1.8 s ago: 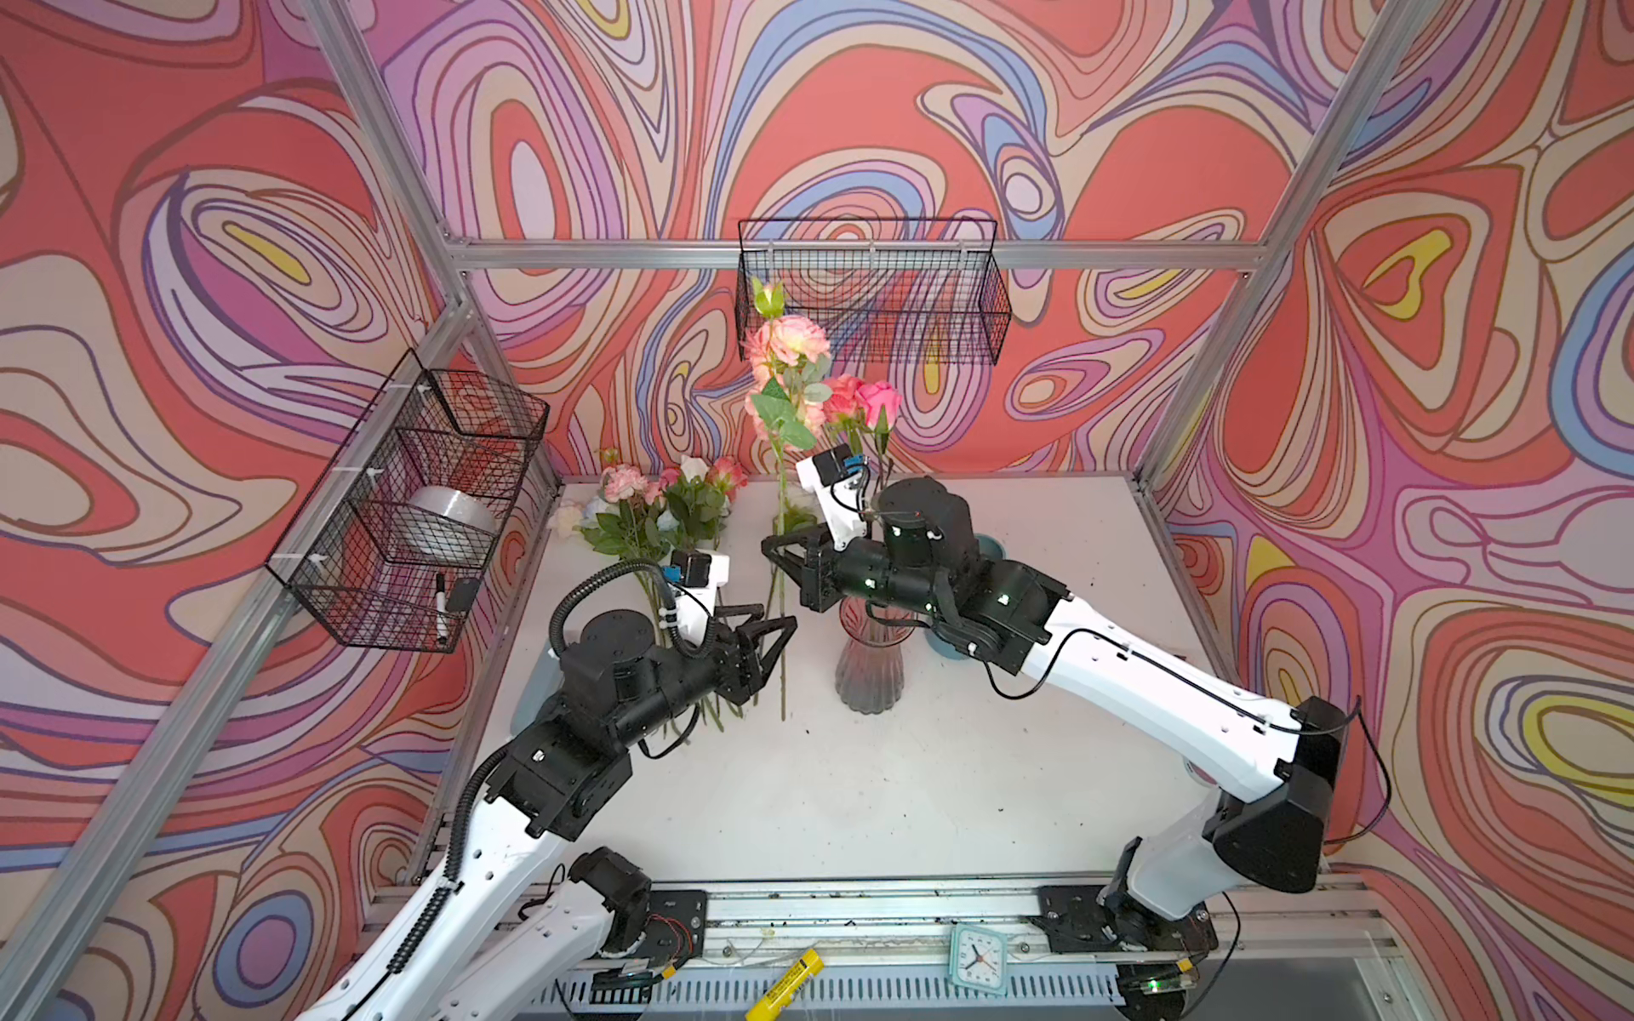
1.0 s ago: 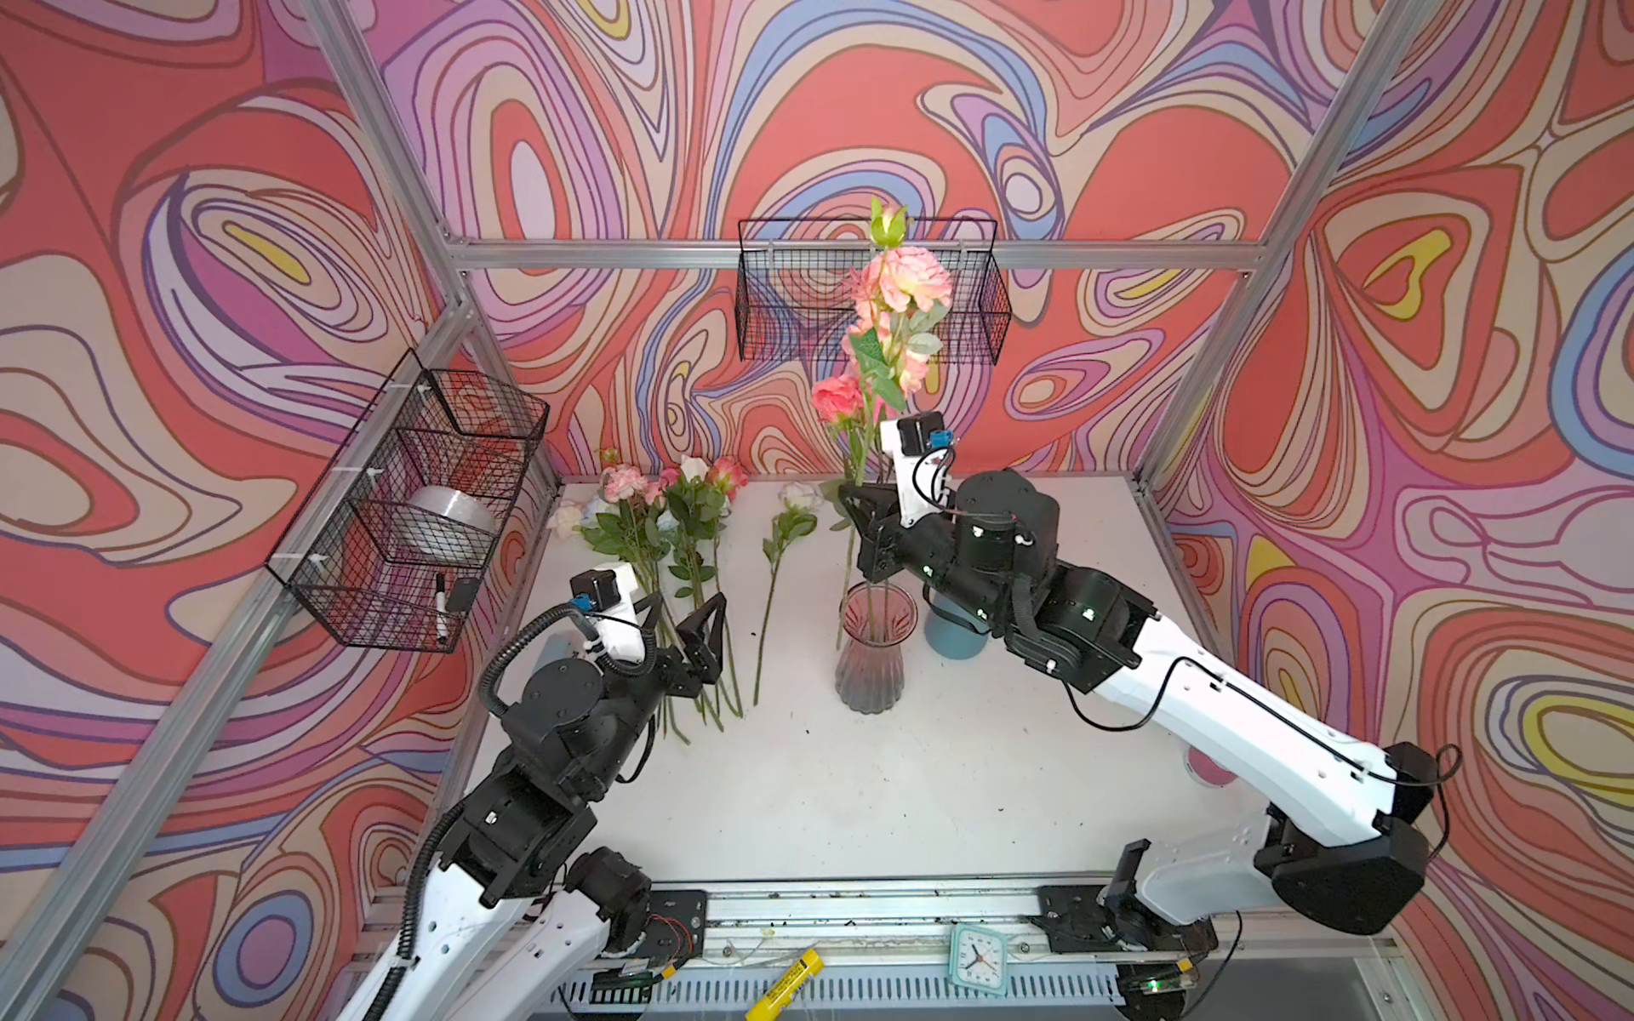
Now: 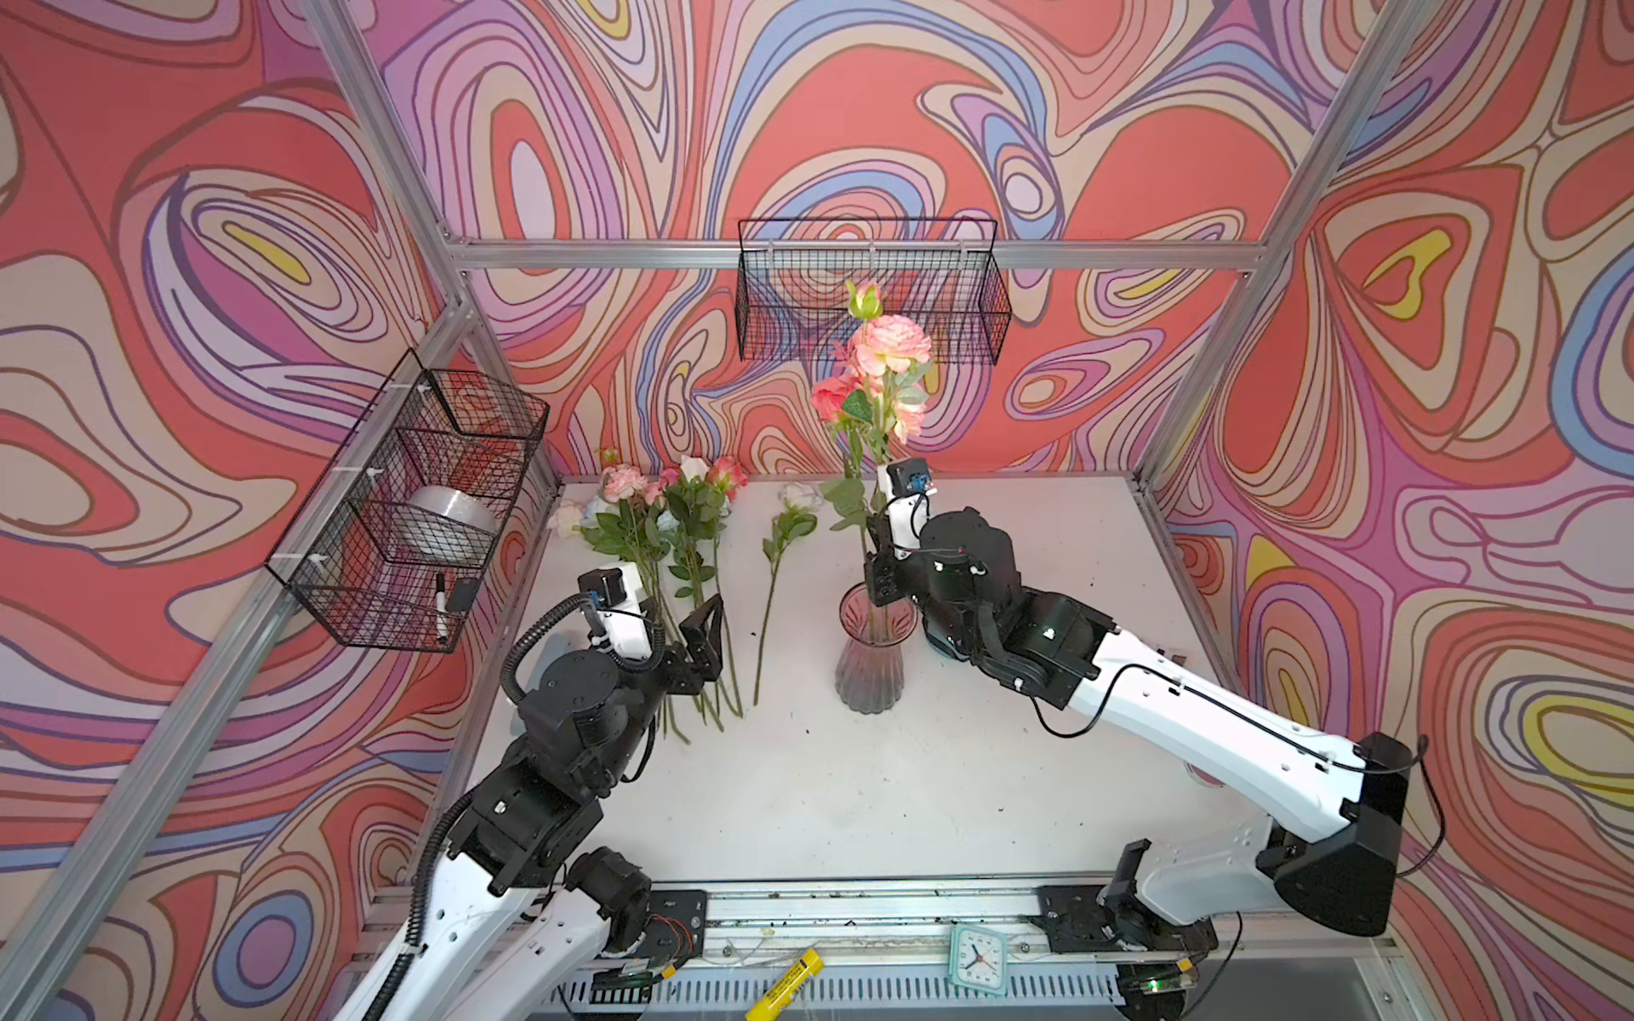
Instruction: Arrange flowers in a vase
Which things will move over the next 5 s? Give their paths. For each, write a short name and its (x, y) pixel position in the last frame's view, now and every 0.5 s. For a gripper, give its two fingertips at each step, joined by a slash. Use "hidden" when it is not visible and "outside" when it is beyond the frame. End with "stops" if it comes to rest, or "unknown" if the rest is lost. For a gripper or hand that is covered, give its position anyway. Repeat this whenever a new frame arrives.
peach peony stem with green bud: (883, 436) (889, 469) (906, 517) (920, 521) stops
large coral rose: (712, 567) (712, 567) (712, 567) (712, 567) (712, 567) (712, 567) (712, 567) (725, 565) (724, 519) (697, 497) (664, 479)
left gripper: (656, 597)/(720, 597) (662, 598)/(723, 600) (666, 600)/(727, 600) (677, 597)/(735, 598) (692, 590)/(740, 592) (712, 620)/(753, 620) (717, 625)/(758, 623) (730, 630)/(746, 627) (727, 606)/(737, 605) (702, 614)/(712, 614) (697, 635)/(708, 638)
right gripper: (868, 523)/(878, 526) (868, 538)/(879, 541) (870, 547)/(889, 549) (881, 553)/(917, 553) (894, 564)/(924, 556) (937, 610)/(975, 605) (940, 623)/(980, 615) (937, 621)/(978, 613) (937, 616)/(976, 609) (927, 602)/(965, 596) (902, 585)/(937, 582)

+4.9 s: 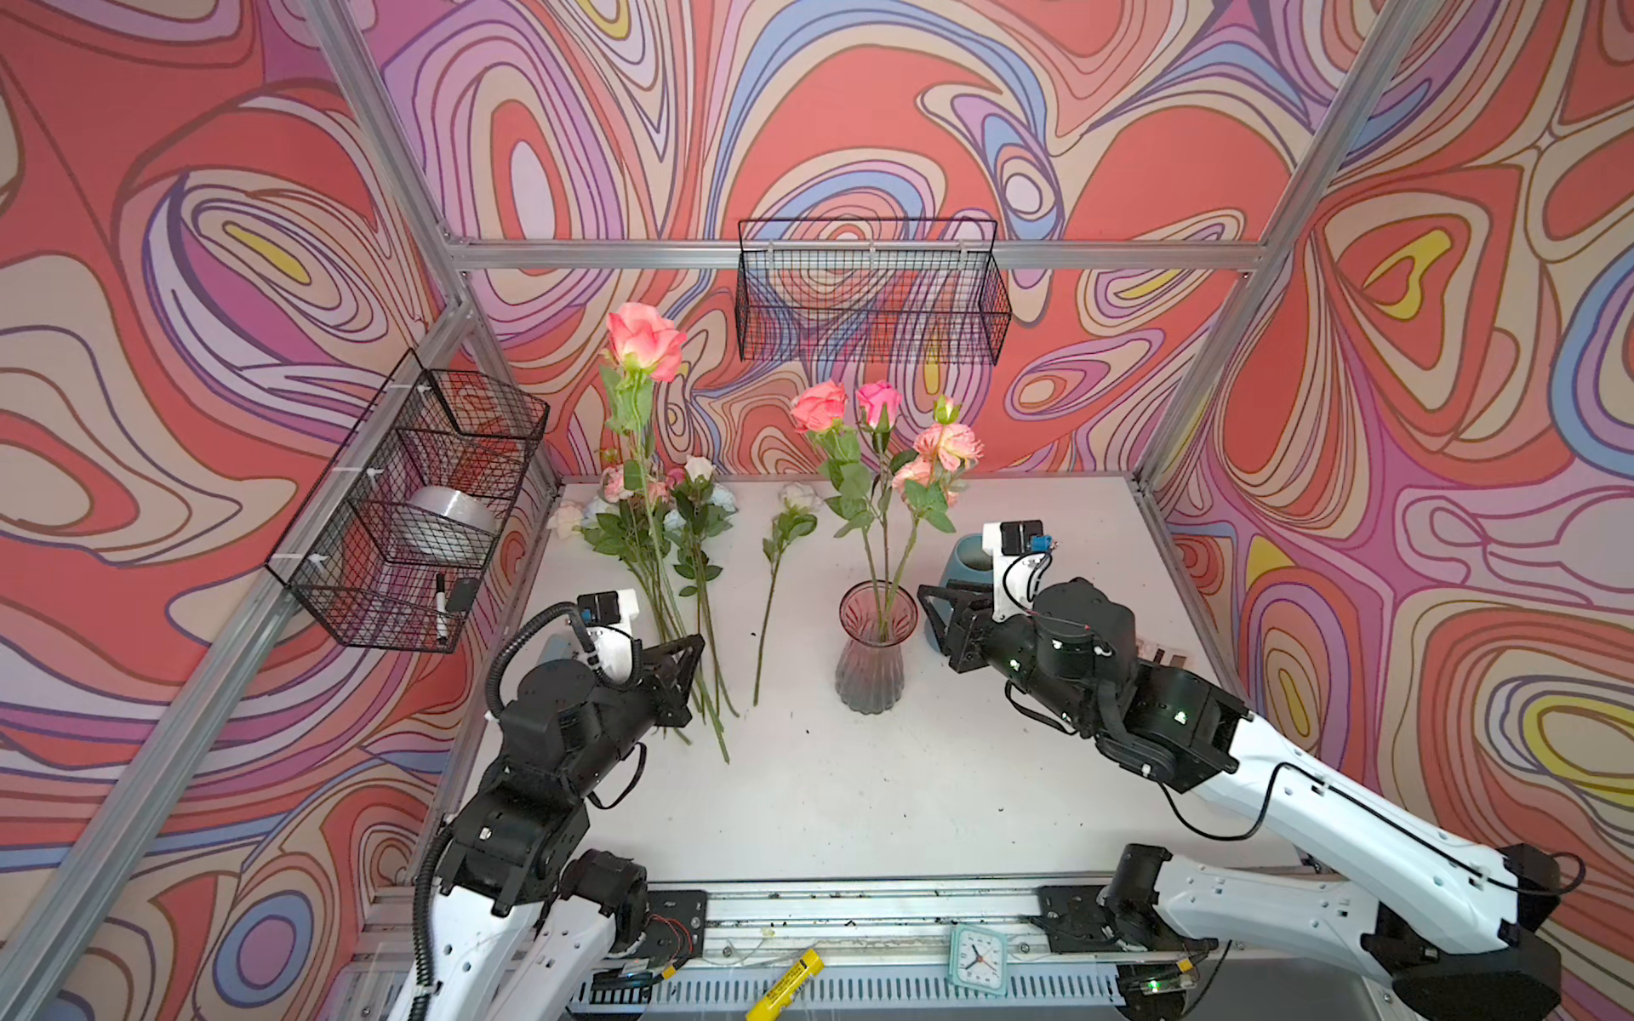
large coral rose: (659, 485) (688, 454) (730, 447) (755, 459) (773, 470) (771, 470) (819, 404) (863, 372) (883, 414) (879, 449) (876, 484)
left gripper: (692, 638)/(702, 641) (719, 622)/(729, 626) (739, 619)/(751, 624) (757, 624)/(765, 632) (763, 630)/(773, 638) (763, 630)/(771, 638) (715, 613)/(749, 619) (678, 597)/(733, 601) stops
right gripper: (919, 590)/(955, 590) (835, 566)/(867, 551) (760, 562)/(791, 539) (746, 560)/(766, 541) (747, 544)/(755, 541) (741, 546)/(751, 541) (781, 498)/(791, 494) (829, 468)/(839, 466) (871, 482)/(881, 482) (875, 502)/(895, 499) (880, 522)/(908, 516)

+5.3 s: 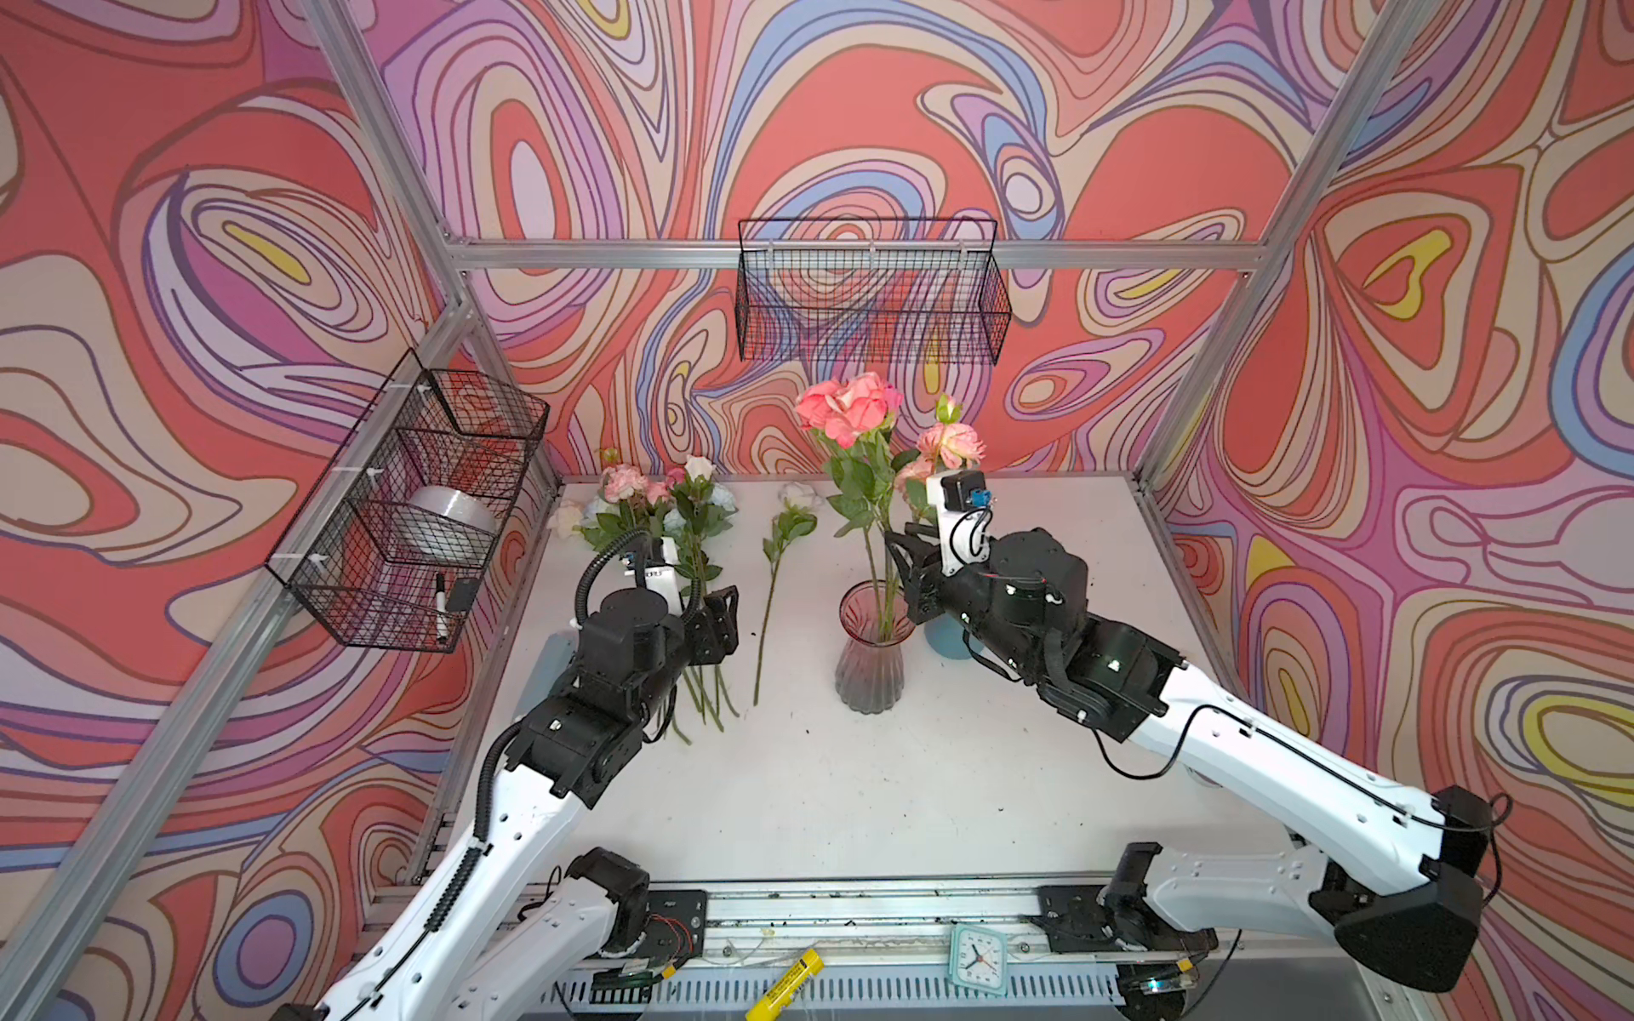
hot pink rose: (689, 567) (689, 567) (689, 567) (689, 567) (692, 567) (695, 553) (704, 497) (730, 475) (790, 488) (829, 461) (859, 422)
left gripper: (684, 590)/(738, 590) (687, 610)/(735, 615) (692, 605)/(738, 597) (700, 600)/(740, 590) (705, 601)/(729, 595) (709, 592)/(719, 590) (714, 556)/(725, 557) (744, 574)/(757, 578) (793, 590)/(804, 597) (782, 593)/(807, 603) (755, 591)/(797, 604)
right gripper: (883, 533)/(917, 526) (924, 567)/(960, 559) (942, 605)/(978, 600) (942, 620)/(980, 613) (942, 622)/(980, 614) (942, 621)/(980, 613) (933, 603)/(969, 594) (882, 560)/(919, 544) (817, 561)/(845, 538) (818, 534)/(838, 517) (834, 500)/(849, 491)

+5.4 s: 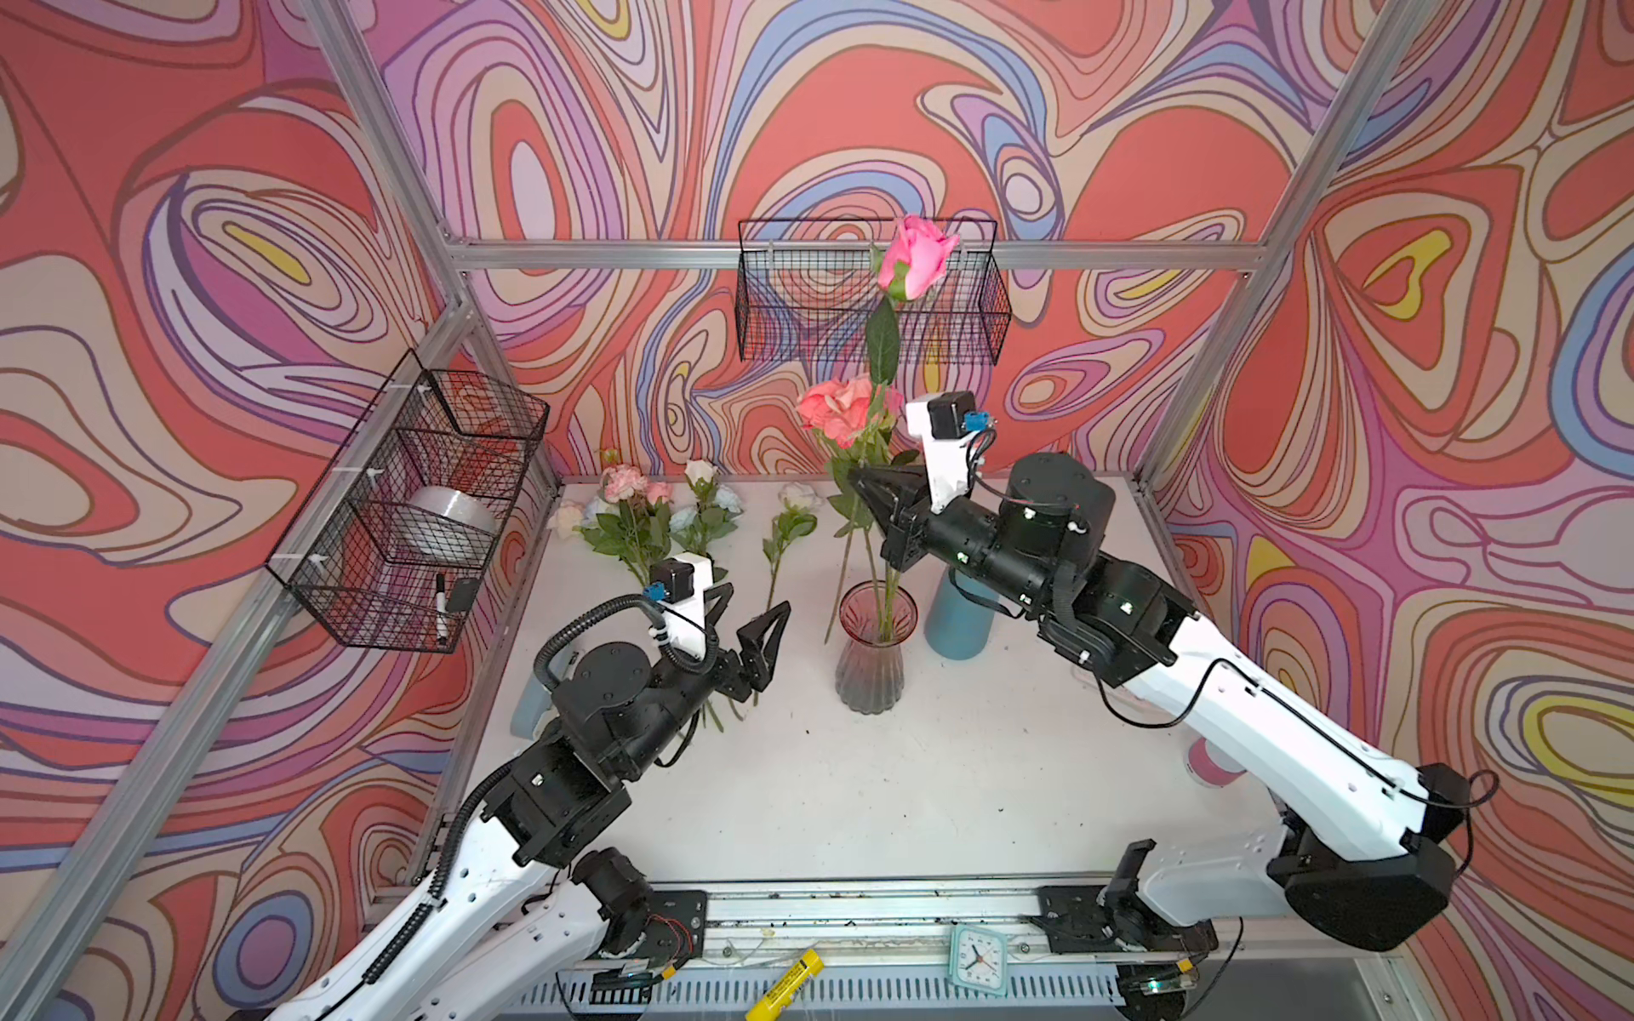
hot pink rose: (883, 391) (894, 436) (905, 482) (914, 518) stops
large white rose: (659, 582) (659, 582) (659, 582) (659, 582) (659, 582) (659, 582) (659, 582) (660, 580) (665, 558) (686, 528) (727, 497)
light pink peony stem: (643, 569) (643, 569) (643, 569) (643, 569) (643, 569) (643, 569) (643, 569) (645, 569) (644, 554) (641, 561) (641, 630)
left gripper: (733, 590)/(789, 605) (733, 592)/(789, 601) (733, 595)/(789, 598) (731, 594)/(785, 592) (710, 590)/(757, 584) (681, 594)/(724, 580) (669, 622)/(712, 610) (673, 636)/(697, 629) (680, 621)/(690, 619) (697, 600)/(707, 600) (741, 589)/(751, 590)
right gripper: (848, 472)/(858, 470) (864, 494)/(884, 492) (881, 516)/(911, 513) (901, 528)/(939, 526) (926, 541)/(961, 537) (942, 579)/(976, 572) (935, 593)/(970, 584) (932, 595)/(968, 587) (928, 596)/(964, 588) (923, 597)/(959, 590) (911, 585)/(947, 576)

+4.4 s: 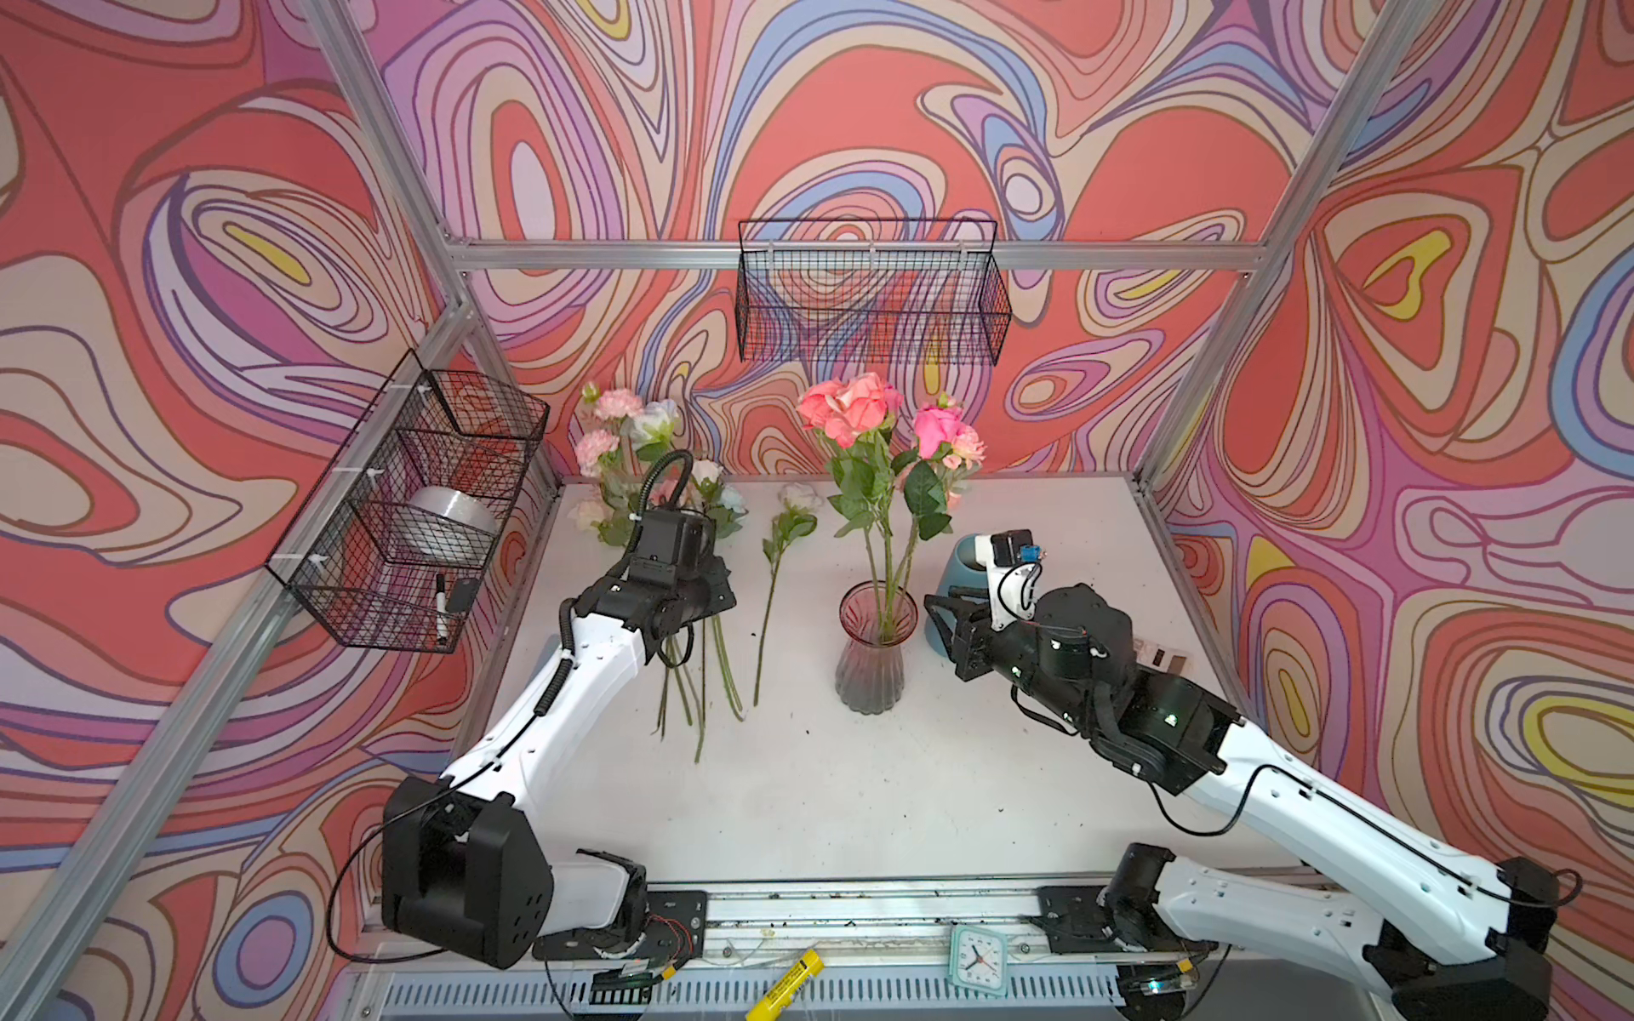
large white rose: (669, 531) (733, 521) (710, 431) (850, 440) (878, 435) (909, 380) (947, 349) (892, 466) (888, 509) stops
light pink peony stem: (641, 536) (641, 630) stops
left gripper: (682, 602)/(692, 602) (740, 592)/(751, 592) (743, 579)/(753, 585) (817, 594)/(828, 602) (824, 589)/(847, 607) (787, 573)/(838, 605) (767, 572)/(823, 598) (778, 588)/(832, 600) (717, 582)/(765, 586) (663, 631)/(707, 630) (648, 658)/(681, 653)
right gripper: (924, 597)/(960, 590) (919, 595)/(955, 590) (888, 559)/(924, 539) (846, 540)/(860, 532) (840, 530)/(850, 527) (866, 498)/(876, 493) (892, 462)/(905, 459) (882, 533)/(892, 533) (889, 535)/(919, 533) (909, 548)/(943, 541) (927, 561)/(959, 550)

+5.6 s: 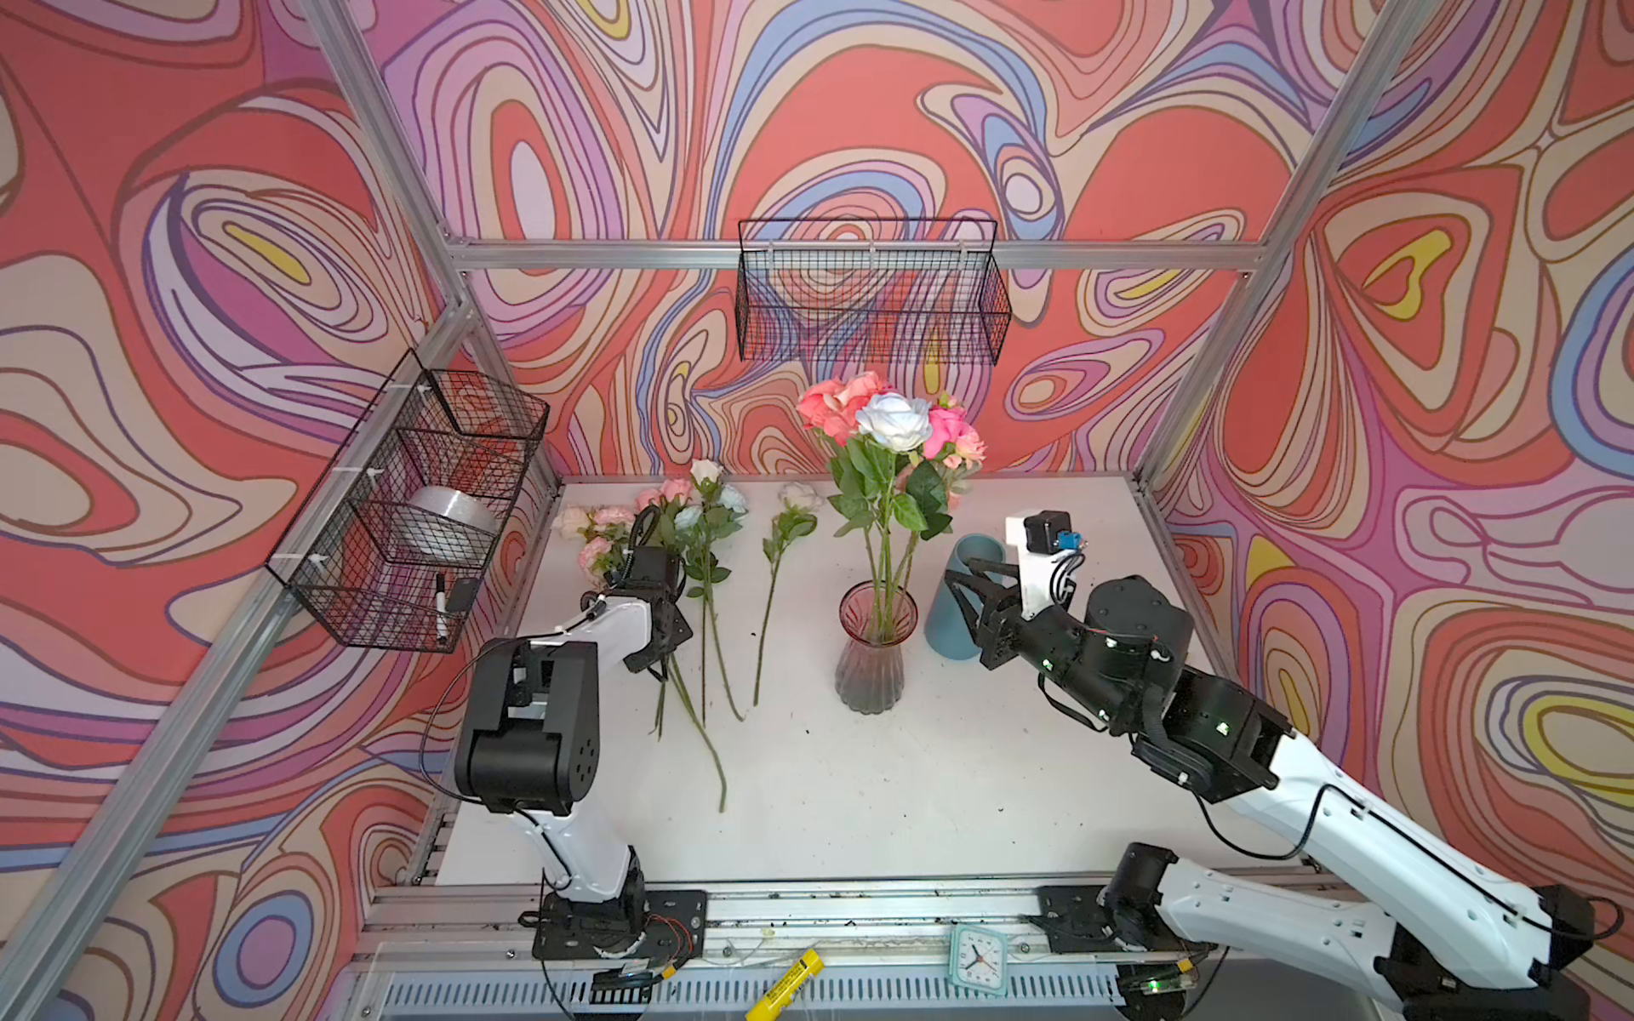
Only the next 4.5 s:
light pink peony stem: (649, 628) (661, 545) (729, 397) (813, 256) (860, 350) (855, 424) (819, 466) stops
left gripper: (659, 651)/(669, 646) (671, 586)/(681, 585) (742, 492)/(752, 494) (832, 406)/(842, 413) (857, 478)/(868, 486) (848, 529)/(863, 534) (822, 533)/(863, 549) (786, 548)/(838, 572) (695, 615)/(749, 624) (687, 637)/(739, 642)
right gripper: (945, 572)/(975, 559) (947, 570)/(977, 559) (954, 563)/(986, 555) (965, 554)/(999, 546) (970, 557)/(1003, 549) (961, 562)/(997, 554) (939, 564)/(977, 560) (926, 578)/(963, 578) (912, 600)/(944, 594) (900, 607)/(929, 597)

